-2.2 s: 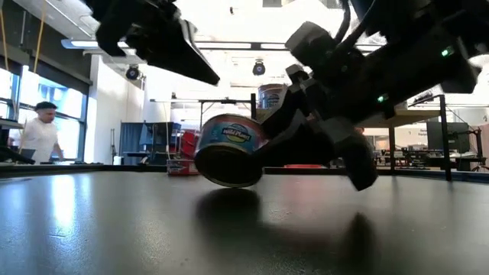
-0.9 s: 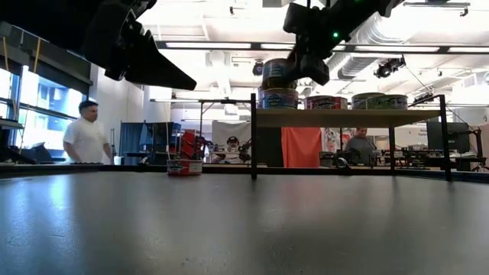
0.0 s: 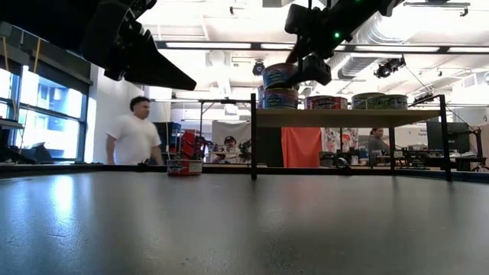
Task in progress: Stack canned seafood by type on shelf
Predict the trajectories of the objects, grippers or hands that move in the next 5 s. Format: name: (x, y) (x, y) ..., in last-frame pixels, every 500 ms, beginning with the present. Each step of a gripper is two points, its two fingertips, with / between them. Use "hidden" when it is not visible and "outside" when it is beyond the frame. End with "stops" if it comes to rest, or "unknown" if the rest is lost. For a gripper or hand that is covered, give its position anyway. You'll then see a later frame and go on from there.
red seafood can: (185, 167) (185, 167) (185, 167) (185, 167) (185, 167) (185, 167) (187, 168) (197, 169) (211, 167) (238, 146) (300, 110)
left gripper: (193, 90)/(196, 83) (193, 90)/(196, 83) (186, 86)/(190, 80) (151, 68)/(155, 61) (155, 91)/(159, 86) (180, 142)/(183, 137) (186, 169)/(189, 162) (202, 166)/(204, 161) (214, 156)/(217, 151) (225, 120)/(229, 113) (218, 93)/(221, 86)
right gripper: (285, 83)/(286, 62) (285, 77)/(287, 61) (294, 67)/(297, 56) (325, 99)/(332, 83) (333, 117)/(338, 103) (329, 122)/(330, 109) (327, 120)/(329, 107) (303, 90)/(300, 82) (259, 138)/(252, 108) (253, 152)/(244, 112) (303, 111)/(309, 80)

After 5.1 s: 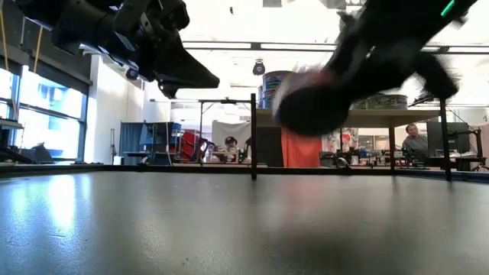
red seafood can: (312, 102) (334, 70) (331, 80) (329, 86) (329, 90) (329, 92) (329, 92) (329, 92) (329, 92) (329, 92) hidden
green tuna can: hidden hidden hidden hidden hidden hidden hidden (38, 174) (69, 174) (86, 174) (150, 169)
left gripper: (216, 87)/(219, 80) (220, 99)/(223, 92) (221, 100)/(224, 93) (221, 100)/(224, 93) (222, 97)/(225, 90) (217, 88)/(221, 82) (134, 86)/(140, 80) (91, 130)/(98, 124) (52, 126)/(71, 127) (55, 159)/(77, 152) (139, 154)/(145, 146)
right gripper: (313, 103)/(322, 73) (333, 71)/(340, 51) (331, 85)/(334, 64) (332, 92)/(332, 71) (338, 92)/(333, 72) (324, 77)/(322, 73) (305, 108)/(301, 103) (291, 145)/(287, 139) (283, 150)/(281, 142) (281, 146)/(279, 138) (262, 148)/(257, 131)

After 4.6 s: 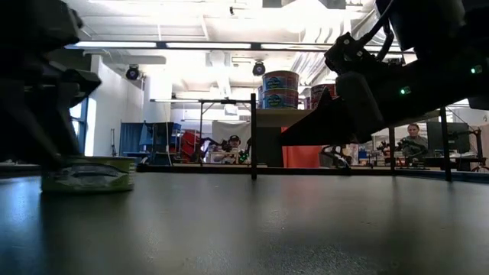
green tuna can: (88, 174) (163, 163) (197, 159) (197, 178) (210, 178) (215, 169) (218, 157) (267, 116) (327, 67) (362, 44) (382, 62)
left gripper: (58, 168)/(79, 159) (156, 141)/(161, 134) (200, 99)/(204, 92) (187, 114)/(194, 105) (180, 162)/(191, 151) (192, 156)/(201, 146) (208, 136)/(214, 127) (210, 126)/(214, 118) (208, 118)/(212, 110) (206, 112)/(210, 105) (206, 113)/(210, 105)
right gripper: (280, 145)/(279, 137) (259, 147)/(254, 125) (249, 141)/(240, 114) (249, 135)/(238, 119) (249, 129)/(238, 117) (246, 142)/(235, 120) (242, 160)/(231, 125) (284, 120)/(279, 87) (337, 65)/(338, 37) (366, 40)/(372, 17) (383, 63)/(385, 42)

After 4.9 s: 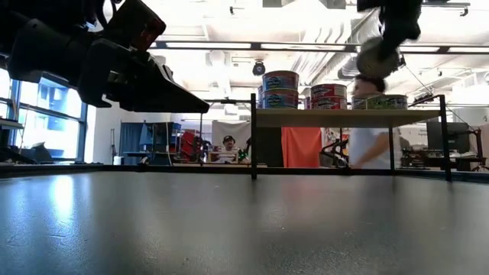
green tuna can: (378, 58) (396, 79) (393, 82) (390, 85) stops
right gripper: (379, 58)/(382, 37) (400, 83)/(397, 62) (396, 83)/(393, 67) (392, 82)/(389, 72) (388, 80)/(385, 76) (379, 80)/(376, 78) (386, 83)/(382, 82) (389, 83)/(384, 82) (382, 80)/(378, 78) (367, 94)/(363, 92) (365, 97)/(361, 95)

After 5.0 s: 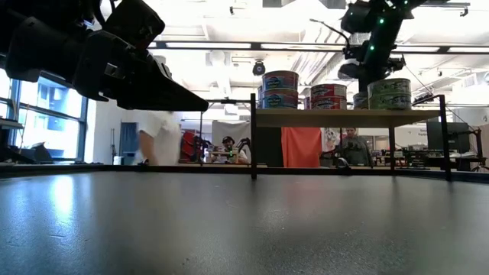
right gripper: (365, 97)/(361, 95) (354, 83)/(350, 81) (385, 79)/(381, 76) (386, 83)/(381, 82) (381, 81)/(377, 80) (356, 73)/(352, 72) (335, 85)/(331, 83) (321, 80)/(318, 78) (321, 95)/(317, 93) (318, 93)/(314, 90) (284, 72)/(281, 70)

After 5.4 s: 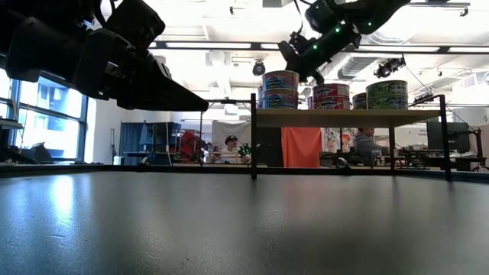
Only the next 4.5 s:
left gripper: (205, 112)/(209, 104) (205, 112)/(209, 104) (205, 112)/(209, 104) (205, 112)/(209, 104) (205, 111)/(209, 104) (205, 111)/(209, 103) (204, 110)/(207, 102) (204, 108)/(207, 100) (210, 95)/(213, 88) (190, 75)/(192, 69)
right gripper: (278, 86)/(275, 82) (283, 89)/(280, 86) (274, 70)/(270, 67) (284, 77)/(280, 75) (286, 77)/(282, 74) (288, 76)/(285, 73) (330, 46)/(327, 42) (377, 33)/(372, 28) (406, 51)/(402, 45) (422, 57)/(417, 50)

